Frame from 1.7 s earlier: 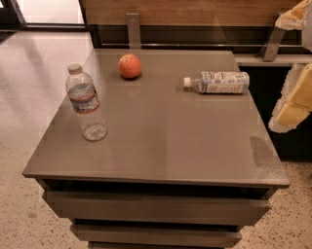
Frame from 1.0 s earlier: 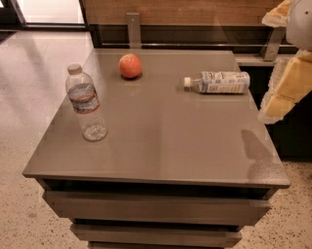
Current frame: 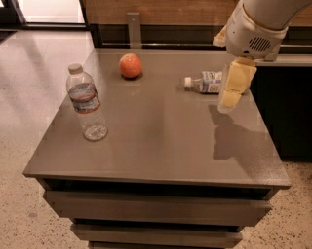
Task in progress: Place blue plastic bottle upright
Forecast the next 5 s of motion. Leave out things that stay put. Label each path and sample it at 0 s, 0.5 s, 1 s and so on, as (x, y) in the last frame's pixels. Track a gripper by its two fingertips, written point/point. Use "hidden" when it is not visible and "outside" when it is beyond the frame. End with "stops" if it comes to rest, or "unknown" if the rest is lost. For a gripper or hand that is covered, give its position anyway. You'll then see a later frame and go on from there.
robot gripper: (223, 110)/(214, 43) (224, 111)/(214, 43) (223, 104)/(212, 41) (224, 99)/(210, 40) (221, 98)/(206, 44) (217, 100)/(203, 50) (215, 101)/(202, 54) (214, 102)/(201, 59) (213, 103)/(201, 63) (211, 101)/(201, 69) (206, 96)/(203, 77)

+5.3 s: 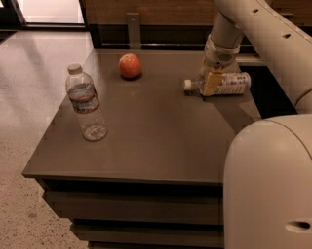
blue plastic bottle with white label: (220, 84) (219, 78) (218, 69) (212, 67) (206, 66) (201, 64) (198, 63) (197, 61) (196, 60) stops
robot gripper: (205, 95)/(202, 76) (203, 89)/(199, 70) (202, 79)/(198, 59) (198, 75)/(195, 54) (193, 71)/(192, 49) (190, 68)/(190, 46) (188, 67)/(188, 44) (188, 64)/(191, 42) (189, 62)/(193, 41) (189, 60)/(194, 40) (189, 59)/(195, 40)

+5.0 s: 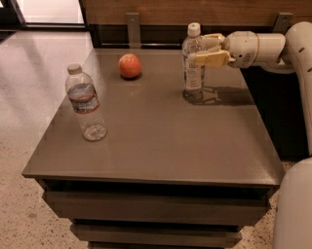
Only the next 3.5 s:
blue plastic bottle with white label: (194, 59) (193, 61) (193, 63) (193, 64) (193, 65) (193, 65) stops
robot gripper: (189, 59)/(195, 40) (190, 60)/(196, 42) (190, 60)/(196, 44) (190, 61)/(197, 46) (190, 62)/(197, 47) (192, 65)/(198, 46) (202, 76)/(202, 43) (205, 77)/(204, 42)

